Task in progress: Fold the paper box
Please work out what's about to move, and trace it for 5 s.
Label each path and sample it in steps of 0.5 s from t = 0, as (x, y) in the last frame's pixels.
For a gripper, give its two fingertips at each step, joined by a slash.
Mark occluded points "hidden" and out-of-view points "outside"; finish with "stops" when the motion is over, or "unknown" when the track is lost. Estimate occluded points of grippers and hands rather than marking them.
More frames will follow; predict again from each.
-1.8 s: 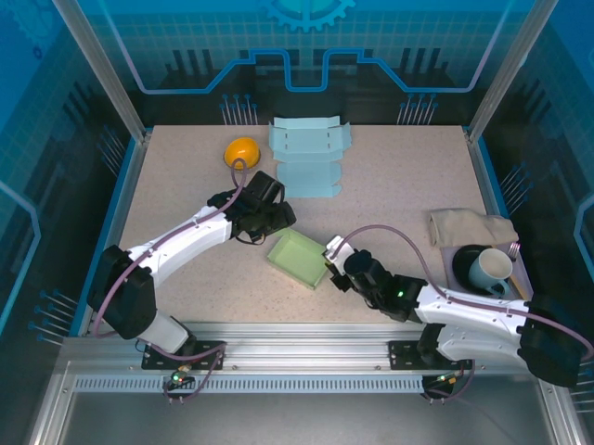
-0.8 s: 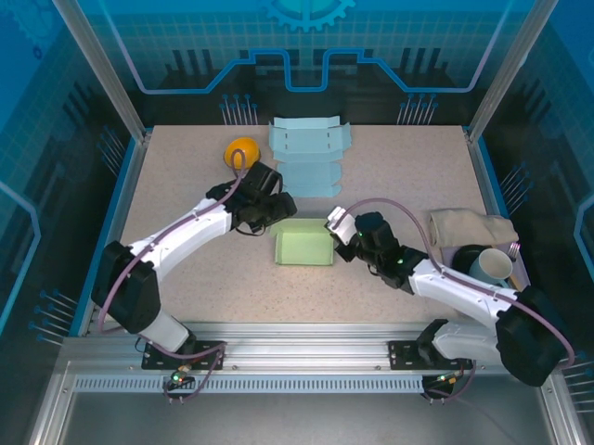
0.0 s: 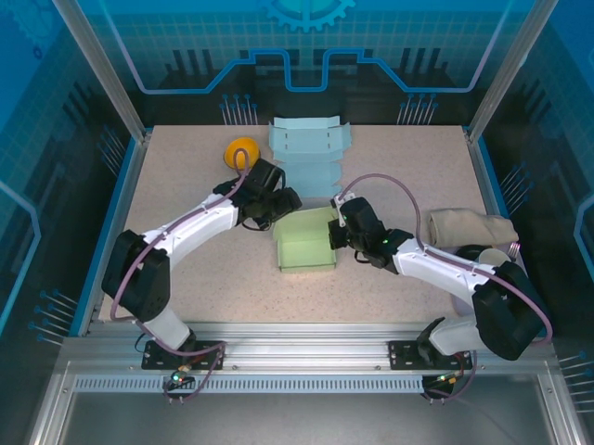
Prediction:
green paper box: (305, 239) (313, 254) (321, 264) (326, 234) (321, 218) (316, 228) (314, 238) (312, 249) (316, 248) (322, 240) (321, 231)
robot's left gripper: (275, 218)/(295, 206) (270, 235)/(290, 221) (282, 259)/(301, 243) (258, 220)/(282, 197) (262, 189)/(284, 164) (283, 211)/(304, 187) (284, 236)/(305, 211) (281, 244)/(302, 222) (276, 254)/(298, 234) (263, 230)/(287, 208) (280, 213)/(303, 193)
robot's right gripper: (334, 223)/(334, 223) (341, 228)/(341, 228) (342, 242)/(342, 242) (365, 224)/(365, 224) (353, 213)/(353, 213) (345, 219)/(345, 219) (338, 226)/(338, 226) (339, 233)/(339, 233) (333, 244)/(333, 244) (354, 235)/(354, 235) (355, 223)/(355, 223)

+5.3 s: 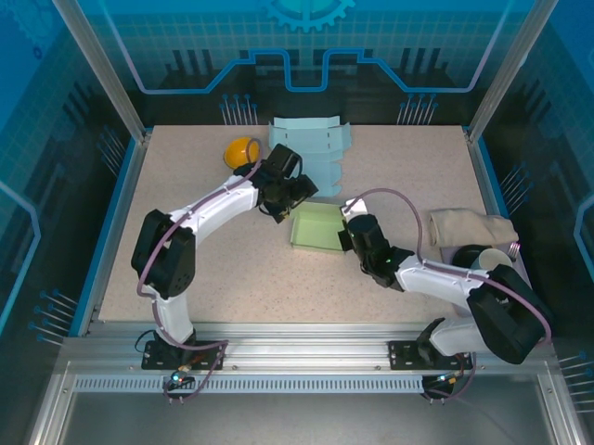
green paper box: (318, 227) (320, 232) (323, 240) (329, 239) (328, 238) (328, 238) (327, 238) (327, 240) (322, 245) (316, 252) (313, 255)
robot's left gripper: (289, 214)/(311, 196) (297, 224)/(316, 209) (294, 232)/(314, 217) (285, 245)/(305, 231) (284, 247)/(304, 233) (282, 247)/(303, 234) (282, 246)/(303, 233) (283, 244)/(306, 234) (287, 245)/(313, 231) (287, 258)/(313, 240) (284, 262)/(310, 242)
robot's right gripper: (350, 218)/(350, 218) (351, 221)/(351, 221) (353, 232)/(354, 232) (355, 253)/(363, 254) (357, 266)/(373, 266) (360, 244)/(384, 241) (337, 241)/(358, 234) (334, 244)/(355, 239) (326, 252)/(346, 248) (326, 257)/(347, 257) (324, 258)/(345, 260)

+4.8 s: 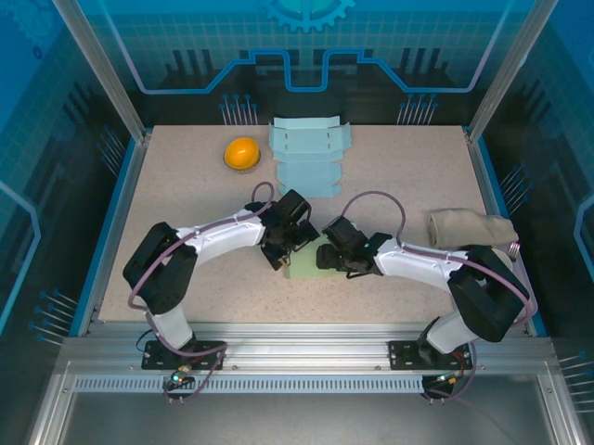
robot's right gripper: (323, 258)/(344, 260) (324, 258)/(345, 260) (326, 259)/(347, 261) (328, 258)/(349, 259) (329, 259)/(347, 259) (335, 258)/(353, 258) (335, 270)/(352, 270) (334, 269)/(348, 270) (337, 270)/(348, 270) (340, 271)/(347, 271) (342, 271)/(349, 270)

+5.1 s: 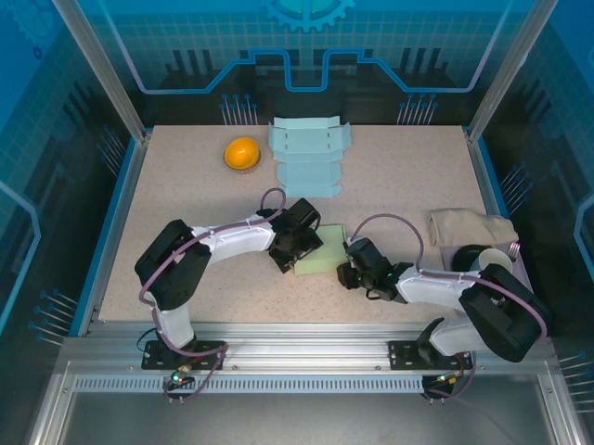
robot's left gripper: (292, 265)/(314, 249) (292, 265)/(314, 249) (292, 265)/(314, 249) (293, 263)/(314, 247) (294, 260)/(315, 243) (291, 267)/(316, 252) (284, 225)/(311, 219) (298, 227)/(322, 226) (306, 234)/(329, 233) (309, 236)/(331, 232) (308, 240)/(333, 237)
robot's right gripper: (342, 271)/(349, 269) (341, 269)/(350, 267) (352, 264)/(358, 264) (338, 263)/(342, 263) (333, 255)/(337, 255) (343, 239)/(347, 239) (351, 246)/(354, 246) (344, 244)/(346, 245) (342, 241)/(344, 242) (338, 234)/(340, 235) (345, 241)/(348, 242)

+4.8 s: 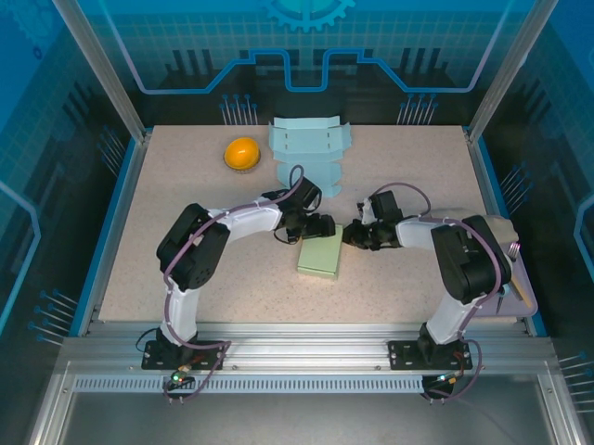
green paper box: (320, 250) (324, 253) (323, 252) (322, 252) (320, 252) (319, 252) (322, 252) (325, 251) (330, 249) (357, 234) (376, 218)
robot's left gripper: (308, 238)/(331, 235) (302, 238)/(328, 233) (294, 265)/(320, 261) (301, 270)/(327, 266) (299, 272)/(325, 267) (298, 272)/(324, 267) (290, 257)/(319, 252) (287, 282)/(314, 271) (298, 277)/(322, 265) (326, 249)/(344, 241) (353, 210)/(370, 205)
robot's right gripper: (341, 239)/(343, 239) (351, 241)/(354, 242) (352, 277)/(354, 278) (341, 280)/(344, 280) (332, 277)/(334, 278) (331, 278)/(333, 279) (337, 274)/(348, 274) (338, 227)/(356, 223) (331, 231)/(347, 227) (366, 221)/(379, 223) (393, 206)/(406, 212)

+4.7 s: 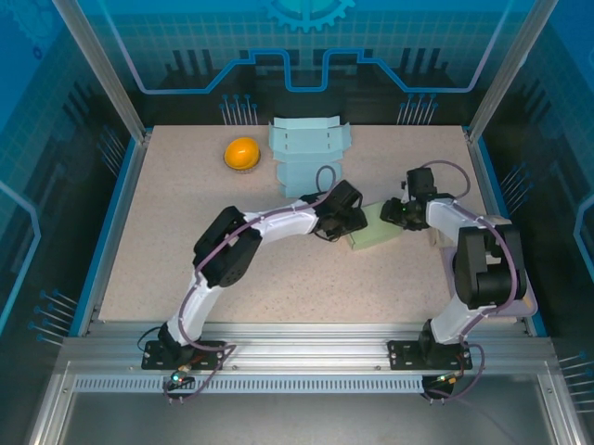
green paper box: (373, 225) (378, 214) (382, 203) stops
flat light blue box blank: (309, 156) (309, 156) (309, 156) (309, 156) (309, 156) (306, 157) (306, 172) (313, 207) (321, 242) (326, 262) (328, 261)
robot's left gripper: (342, 232)/(360, 225) (356, 198)/(374, 192) (350, 194)/(375, 190) (301, 180)/(327, 174) (278, 195)/(303, 190) (278, 194)/(303, 189) (272, 194)/(297, 189) (237, 214)/(264, 206) (227, 259)/(253, 248) (248, 261)/(271, 249) (262, 247)/(282, 238)
robot's right gripper: (385, 216)/(398, 220) (395, 200)/(408, 206) (398, 183)/(415, 190) (366, 161)/(382, 164) (338, 171)/(351, 173) (329, 174)/(335, 174) (332, 172)/(332, 172) (344, 204)/(345, 204) (363, 274)/(363, 274) (356, 273)/(364, 274) (354, 261)/(369, 260)

